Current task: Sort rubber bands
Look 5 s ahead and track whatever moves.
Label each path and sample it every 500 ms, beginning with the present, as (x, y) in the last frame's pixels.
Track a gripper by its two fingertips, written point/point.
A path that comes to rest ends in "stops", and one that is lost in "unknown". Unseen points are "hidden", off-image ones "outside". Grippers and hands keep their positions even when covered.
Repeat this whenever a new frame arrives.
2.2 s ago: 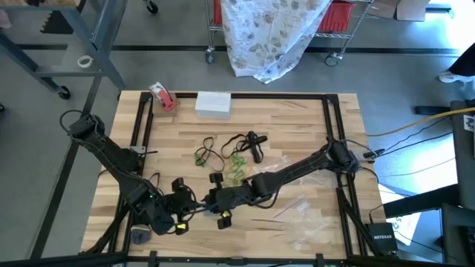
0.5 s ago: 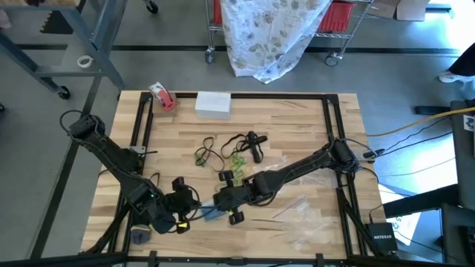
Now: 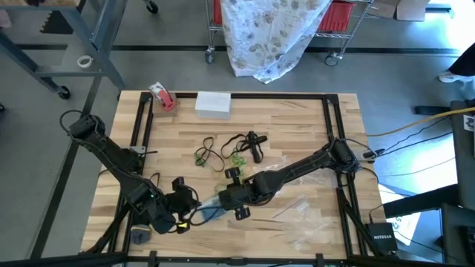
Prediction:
clear zip bag with blue rubber bands: (213, 206) (215, 205) (206, 198) (187, 181) (179, 173) (178, 169) stops
robot's left gripper: (200, 205)/(200, 205) (201, 205)/(201, 205) (191, 192)/(191, 192) (169, 172)/(169, 172) (160, 166)/(161, 167) (173, 164)/(177, 168) (204, 180)/(207, 186) (216, 191)/(219, 197) (222, 189)/(225, 194) stops
robot's right gripper: (228, 193)/(227, 192) (236, 188)/(236, 187) (238, 190)/(238, 187) (259, 203)/(257, 195) (274, 208)/(273, 200) (273, 205)/(272, 196) (273, 191)/(274, 183) (261, 186)/(263, 179) (262, 183)/(265, 177) (264, 180)/(264, 179) (259, 182)/(259, 182)

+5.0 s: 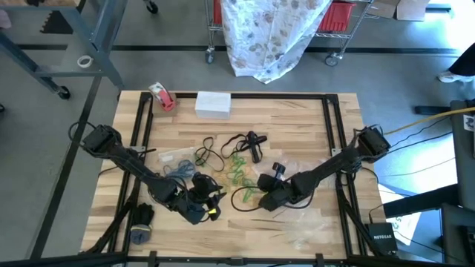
clear zip bag: (275, 174) (275, 173) (276, 172) (273, 169) (271, 167) (264, 165) (242, 169) (231, 181) (231, 182) (229, 180) (231, 176)
robot's left gripper: (223, 188)/(226, 194) (223, 190)/(225, 195) (222, 190)/(225, 195) (222, 189)/(225, 195) (222, 189)/(225, 195) (223, 190)/(225, 195) (225, 184)/(228, 189) (226, 177)/(230, 181) (225, 179)/(228, 184) (218, 179)/(221, 183) (217, 175)/(221, 179)
robot's right gripper: (259, 182)/(259, 182) (260, 184)/(261, 180) (261, 183)/(264, 175) (265, 181)/(268, 173) (267, 177)/(268, 176) (257, 178)/(257, 178) (238, 175)/(238, 175) (233, 177)/(233, 177) (229, 179)/(229, 179) stops

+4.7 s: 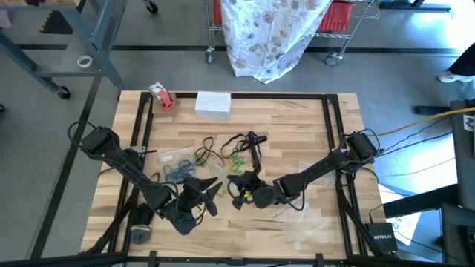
clear zip bag: (229, 179) (233, 173) (235, 168) (232, 165) (232, 165) (232, 165) (232, 165) (231, 166) (219, 168) (205, 169) (198, 167)
robot's left gripper: (218, 179)/(222, 183) (217, 173)/(222, 177) (220, 179)/(224, 183) (216, 181)/(220, 185) (220, 177)/(224, 181) (215, 176)/(219, 179) (220, 175)/(224, 179) (218, 177)/(221, 179) (213, 180)/(213, 180) (207, 182)/(207, 182) (201, 180)/(201, 180)
robot's right gripper: (228, 176)/(228, 176) (227, 181)/(227, 181) (228, 180)/(228, 180) (226, 181)/(226, 181) (226, 181)/(226, 181) (226, 181)/(226, 181) (226, 181)/(226, 181) (225, 182)/(225, 181) (225, 182)/(225, 182) (218, 174)/(218, 174) (220, 168)/(220, 168)

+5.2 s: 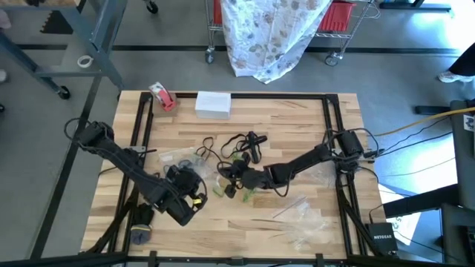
clear zip bag: (197, 166) (197, 165) (197, 165) (199, 165) (204, 164) (206, 164) (209, 163) (209, 164) (205, 165) stops
robot's left gripper: (201, 180)/(201, 180) (201, 180)/(201, 180) (201, 180)/(201, 180) (202, 180)/(202, 180) (215, 180)/(215, 180) (218, 178)/(218, 178) (220, 180)/(220, 180) (219, 182)/(219, 182) (206, 183)/(206, 183) (202, 191)/(202, 191) (203, 190)/(205, 191)
robot's right gripper: (220, 168)/(220, 168) (239, 167)/(241, 160) (255, 148)/(258, 141) (247, 164)/(249, 157) (221, 187)/(223, 179) (221, 179)/(224, 172) (220, 178)/(223, 171) (227, 171)/(227, 171) (222, 174)/(222, 174) stops

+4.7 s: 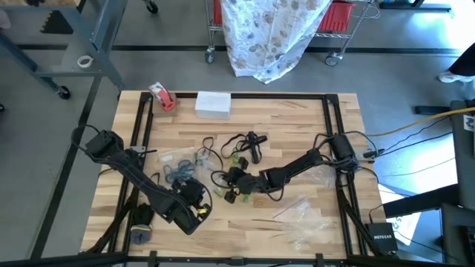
robot's left gripper: (204, 192)/(204, 192) (202, 188)/(206, 192) (212, 187)/(217, 192) (211, 175)/(216, 179) (210, 172)/(211, 173) (209, 189)/(209, 189) (203, 184)/(203, 184) (205, 184)/(205, 184) stops
robot's right gripper: (220, 175)/(220, 175) (220, 175)/(220, 175) (220, 176)/(220, 176) (220, 176)/(220, 176) (221, 176)/(221, 176) (217, 176)/(217, 176) (217, 176)/(217, 176) (217, 179)/(218, 176) (237, 176)/(239, 169) (262, 153)/(264, 147) (260, 151)/(264, 146)

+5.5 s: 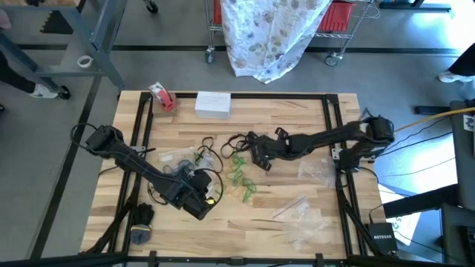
black rubber band: (253, 142) (253, 142) (253, 142) (250, 146) (243, 160) (237, 174) (247, 177) (253, 182) (262, 194) (263, 188) (263, 183)
wide black rubber band: (255, 148) (255, 148) (255, 148) (256, 148) (253, 152) (250, 156) stops
robot's right gripper: (264, 148)/(264, 147) (263, 152)/(264, 149) (258, 149)/(261, 146) (261, 148)/(261, 148) (257, 180)/(257, 180) (247, 171)/(247, 171) (258, 176)/(258, 176) (264, 167)/(264, 167) (266, 180)/(266, 180) (273, 173)/(274, 173) (272, 186)/(273, 179)

